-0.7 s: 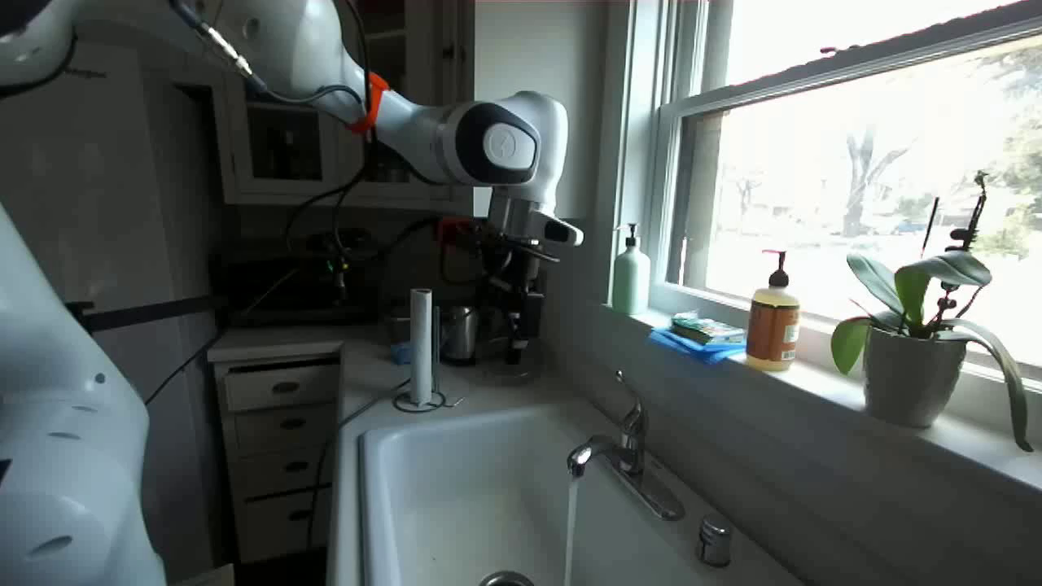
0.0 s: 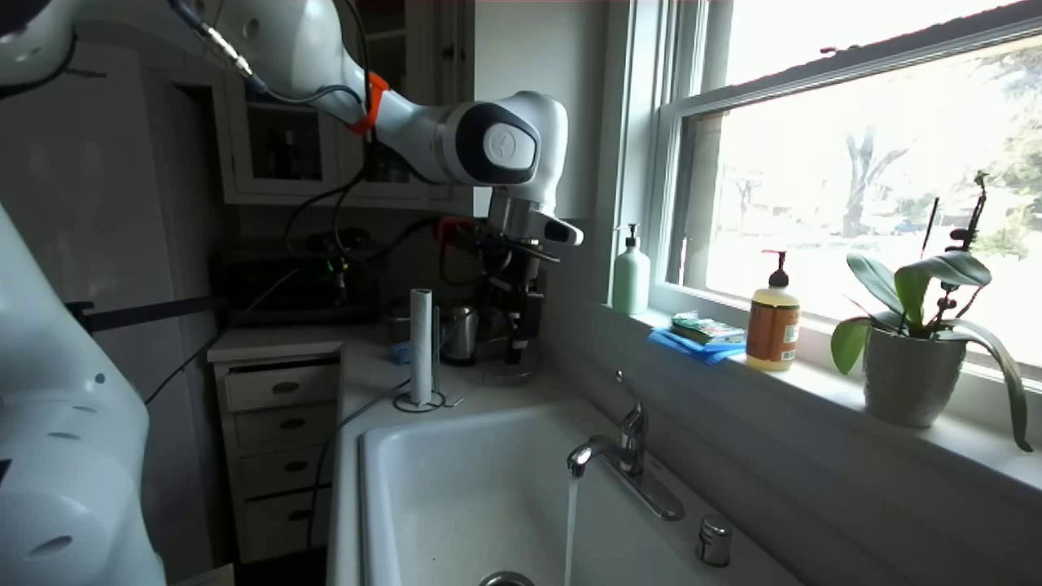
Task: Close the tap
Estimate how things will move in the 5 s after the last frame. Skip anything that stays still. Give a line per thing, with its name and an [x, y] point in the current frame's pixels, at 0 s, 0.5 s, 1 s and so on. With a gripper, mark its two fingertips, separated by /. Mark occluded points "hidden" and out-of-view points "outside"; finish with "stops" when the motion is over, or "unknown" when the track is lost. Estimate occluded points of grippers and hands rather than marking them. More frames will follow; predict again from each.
gripper: [512, 362]/[485, 343] [520, 367]/[493, 347] [561, 366]/[530, 350] [615, 365]/[579, 351] [634, 368]/[597, 356] [631, 369]/[612, 363] [626, 364]/[625, 364] [632, 371]/[631, 371] [622, 384]/[622, 384] [619, 391]/[618, 391] [620, 390]/[613, 387]

